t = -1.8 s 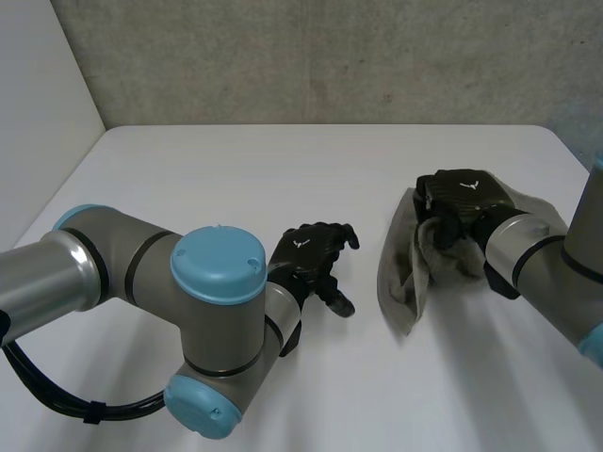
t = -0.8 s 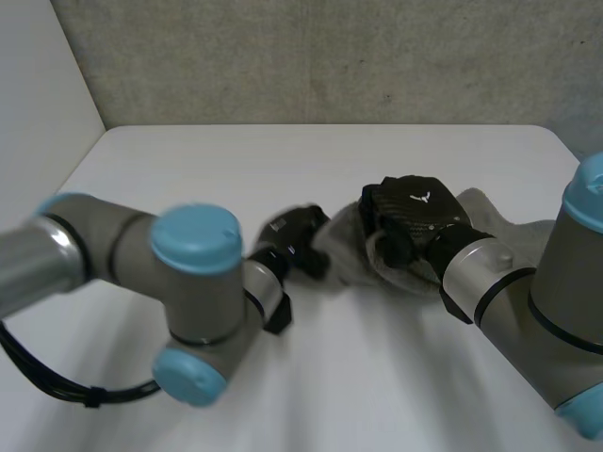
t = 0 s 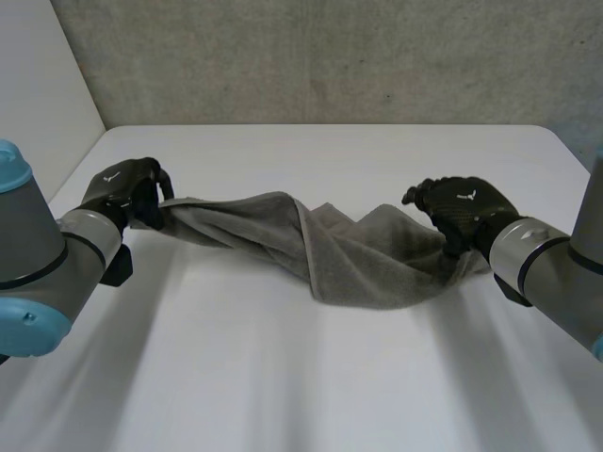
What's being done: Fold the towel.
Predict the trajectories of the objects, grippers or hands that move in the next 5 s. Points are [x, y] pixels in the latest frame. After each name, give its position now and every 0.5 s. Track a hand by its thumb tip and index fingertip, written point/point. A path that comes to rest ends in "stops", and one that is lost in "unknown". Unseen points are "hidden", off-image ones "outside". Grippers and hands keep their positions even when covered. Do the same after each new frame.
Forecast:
gray towel: [344, 250] [341, 248] [334, 261] [327, 271] [325, 270] [321, 256] [316, 234] [344, 240] [264, 96] [289, 165] [310, 219]
left robot hand: [158, 224]/[170, 200] [159, 229]/[170, 204] [160, 217]/[171, 194] [161, 208]/[171, 185] [161, 205]/[171, 183] [146, 185]/[155, 161] [120, 153]/[129, 125] [162, 164]/[173, 143] [139, 95]/[146, 58] [150, 182]/[163, 150] [158, 252]/[176, 224]
right robot hand: [446, 273]/[405, 201] [430, 275]/[408, 235] [439, 261]/[411, 210] [433, 259]/[401, 200] [372, 307]/[340, 255] [404, 279]/[371, 237] [498, 202]/[464, 169] [474, 153]/[449, 127] [465, 119]/[435, 83] [466, 223]/[435, 173] [465, 304]/[435, 244]

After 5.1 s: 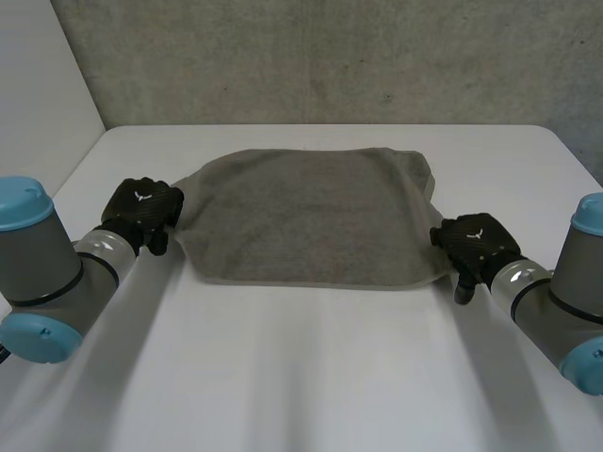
gray towel: [310, 219] [303, 203] [318, 194] [312, 104] [309, 179] [316, 218] [323, 244] [325, 234] stops
left robot hand: [157, 251]/[175, 223] [145, 232]/[162, 206] [103, 169]/[122, 126] outside [139, 220]/[155, 196] [146, 218]/[165, 191] [158, 211]/[178, 182] [174, 207]/[191, 178] [174, 208]/[191, 134] [177, 222]/[195, 144] [182, 238]/[200, 162]
right robot hand: [462, 300]/[435, 241] [491, 225]/[474, 190] [547, 155]/[519, 118] outside [493, 215]/[468, 182] [495, 218]/[471, 189] [493, 216]/[472, 191] [478, 206]/[462, 179] [492, 188]/[480, 118] [497, 213]/[481, 138] [500, 244]/[479, 171]

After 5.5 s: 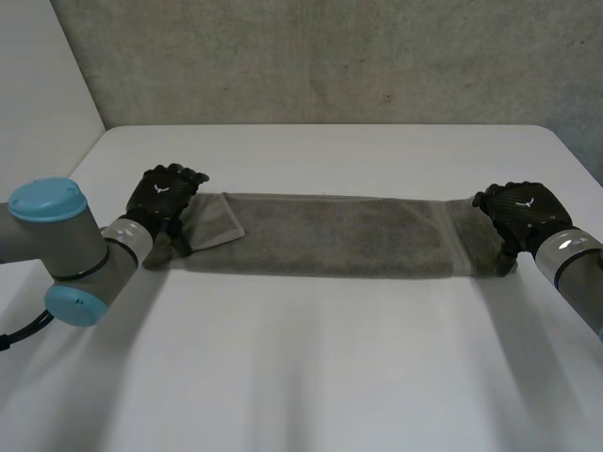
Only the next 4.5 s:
gray towel: [326, 235] [324, 235] [324, 235] [341, 236] [360, 241] [345, 243] [330, 245] [318, 245] [367, 250] [326, 252]
left robot hand: [186, 252]/[205, 179] [138, 243]/[142, 169] [157, 240]/[165, 162] [158, 237]/[167, 156] [151, 190]/[153, 95] [177, 207]/[184, 113] [204, 224]/[215, 131] [226, 239]/[240, 147] [221, 233]/[235, 139] [225, 214]/[233, 117]
right robot hand: [503, 272]/[477, 202] [506, 261]/[483, 226] [495, 278]/[480, 243] [540, 260]/[526, 234] [512, 158]/[491, 118] [478, 205]/[456, 166] [444, 251]/[421, 215] [416, 290]/[394, 256] [472, 249]/[443, 204] [303, 301]/[260, 258]

